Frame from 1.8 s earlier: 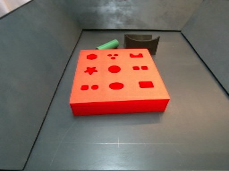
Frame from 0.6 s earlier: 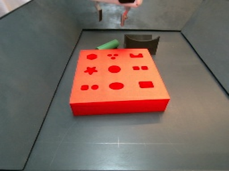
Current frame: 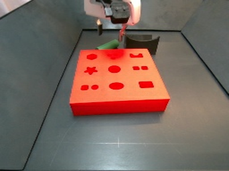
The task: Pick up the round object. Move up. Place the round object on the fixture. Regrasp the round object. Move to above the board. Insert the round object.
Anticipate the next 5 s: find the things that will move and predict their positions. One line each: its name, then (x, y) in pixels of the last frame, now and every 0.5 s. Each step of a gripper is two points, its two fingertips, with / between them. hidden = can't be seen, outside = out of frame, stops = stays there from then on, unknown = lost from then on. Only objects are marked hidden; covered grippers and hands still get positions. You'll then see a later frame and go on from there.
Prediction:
green cylinder peg: (107, 46) (107, 46) (107, 46) (107, 46) (105, 45) (105, 42) (105, 38) (105, 33) (104, 23) (104, 10) (110, 4)
gripper: (120, 41)/(102, 36) (117, 47)/(100, 42) (114, 49)/(97, 44) (111, 49)/(101, 46) (109, 48)/(102, 46) (109, 46)/(102, 44) (109, 44)/(102, 42) (109, 35)/(101, 33) (110, 26)/(101, 23) (109, 11)/(100, 9) (117, 4)/(106, 3)

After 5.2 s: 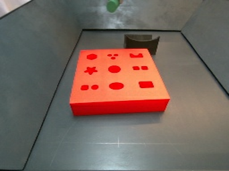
green cylinder peg: (115, 3) (127, 2) (134, 3) (145, 4) (145, 5) (144, 17) (142, 30) (142, 36) (140, 37) stops
gripper: (122, 3)/(111, 3) (134, 3)/(122, 4) (141, 4)/(130, 4) (151, 5)/(140, 6) (152, 4)/(141, 5) (150, 12)/(140, 12) (148, 33)/(138, 33) (148, 39)/(138, 38) (155, 37)/(133, 36) (158, 20)/(135, 20) (164, 1)/outside

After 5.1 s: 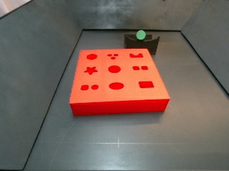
gripper: (164, 0)/outside (164, 2)/outside (163, 2)/outside outside outside outside outside (153, 16)/(130, 15) (151, 29)/(130, 29) (151, 38)/(130, 38) (145, 38)/(136, 38)

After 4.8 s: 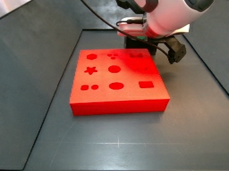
green cylinder peg: (140, 37) (143, 27) hidden hidden hidden hidden hidden hidden (110, 0) (108, 4) (109, 13)
gripper: (151, 38)/(130, 38) (148, 28)/(139, 28) (153, 9)/(143, 8) outside outside outside outside outside outside outside (118, 11)/(101, 9)

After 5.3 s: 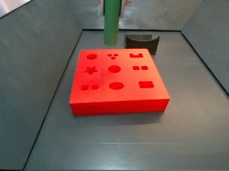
green cylinder peg: (112, 20) (119, 29) (123, 36) (123, 43) (120, 46) (118, 50) (115, 52) stops
gripper: (122, 18)/(105, 16) (129, 28)/(112, 27) (134, 36)/(118, 35) (133, 41)/(118, 40) (130, 43)/(115, 42) (127, 47)/(112, 46) (123, 51)/(109, 49) stops

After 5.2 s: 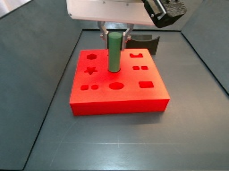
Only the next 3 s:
green cylinder peg: (115, 52) (115, 53) (117, 56) (110, 63) (106, 67) stops
red board with shaped holes: (118, 80) (118, 80) (120, 80) (113, 80) (109, 79) stops
gripper: (123, 50)/(109, 49) (123, 51)/(109, 50) (126, 53)/(112, 52) (117, 62)/(104, 61) (113, 65)/(100, 64) stops

